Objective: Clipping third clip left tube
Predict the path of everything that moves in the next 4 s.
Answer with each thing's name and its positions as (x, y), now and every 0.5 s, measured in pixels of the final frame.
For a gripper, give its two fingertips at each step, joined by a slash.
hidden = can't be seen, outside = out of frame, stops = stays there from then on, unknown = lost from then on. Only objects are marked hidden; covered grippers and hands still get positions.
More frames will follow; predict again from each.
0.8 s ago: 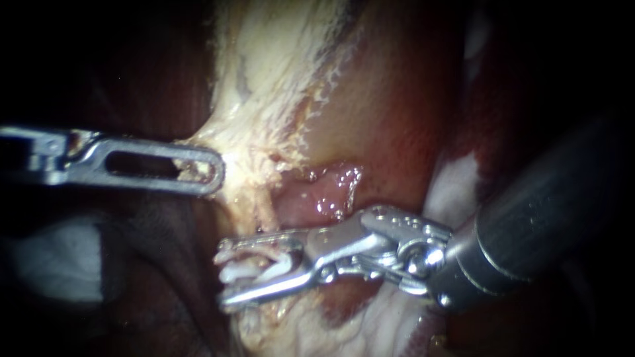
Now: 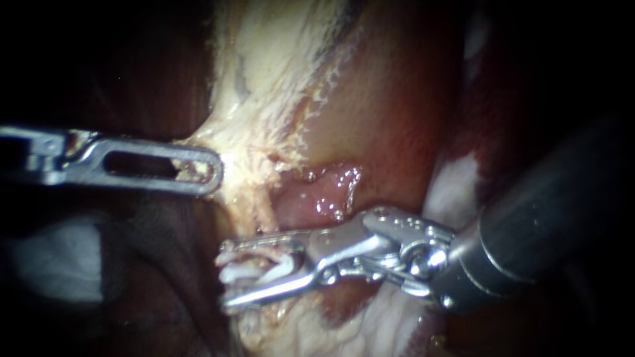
white surgical clip: (258, 269) (277, 264) (290, 257) (283, 254) (267, 260) (258, 273) (234, 280) (218, 271) (218, 239)
right gripper: (219, 249)/(223, 304) (237, 241)/(242, 300) (251, 232)/(255, 293) (246, 227)/(246, 288) (239, 231)/(229, 293) (232, 245)/(222, 309) (201, 255)/(201, 317) (180, 248)/(185, 307) (181, 215)/(183, 270)

